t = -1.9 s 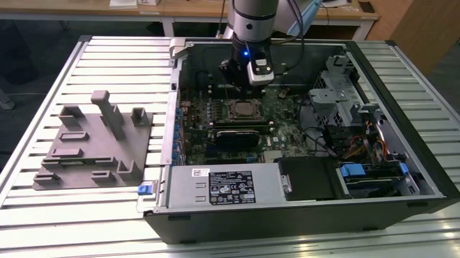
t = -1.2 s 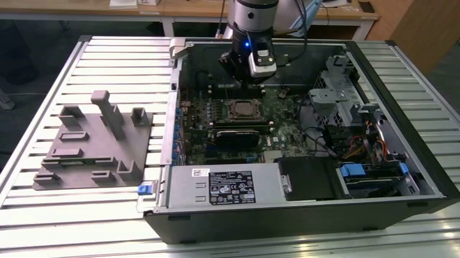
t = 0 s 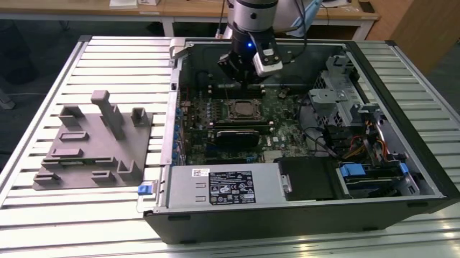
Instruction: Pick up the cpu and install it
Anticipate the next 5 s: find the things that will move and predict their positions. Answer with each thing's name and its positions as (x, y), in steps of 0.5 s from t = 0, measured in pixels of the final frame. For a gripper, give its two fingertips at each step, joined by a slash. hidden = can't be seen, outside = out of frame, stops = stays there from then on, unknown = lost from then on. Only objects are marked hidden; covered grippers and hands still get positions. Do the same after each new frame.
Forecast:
gripper: (243, 95)/(243, 95) (239, 95)/(239, 95) (232, 95)/(232, 95) (227, 95)/(227, 95) (227, 95)/(227, 95) (224, 95)/(224, 95) (223, 95)/(222, 94) (221, 92)/(221, 92) (219, 90)/(219, 90) stops

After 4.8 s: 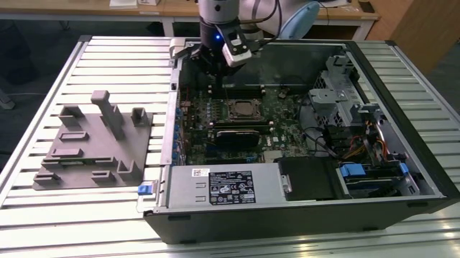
metal CPU socket lever: (226, 94) (227, 93) (230, 93) (238, 94) stops
gripper: (219, 88)/(219, 88) (221, 88)/(221, 88) (223, 88)/(223, 88) (228, 88)/(228, 88) (229, 88)/(228, 88) (229, 87)/(228, 87) (229, 88)/(229, 88) (232, 89)/(231, 89) (234, 89)/(233, 89) stops

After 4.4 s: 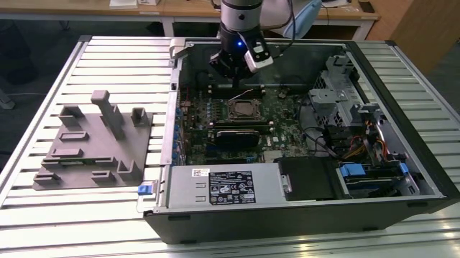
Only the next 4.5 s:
gripper: (235, 90)/(235, 90) (236, 90)/(235, 90) (237, 91)/(237, 91) (239, 91)/(238, 91) (240, 91)/(240, 91) (242, 91)/(241, 91) (242, 92)/(242, 92) (243, 92)/(243, 92) stops

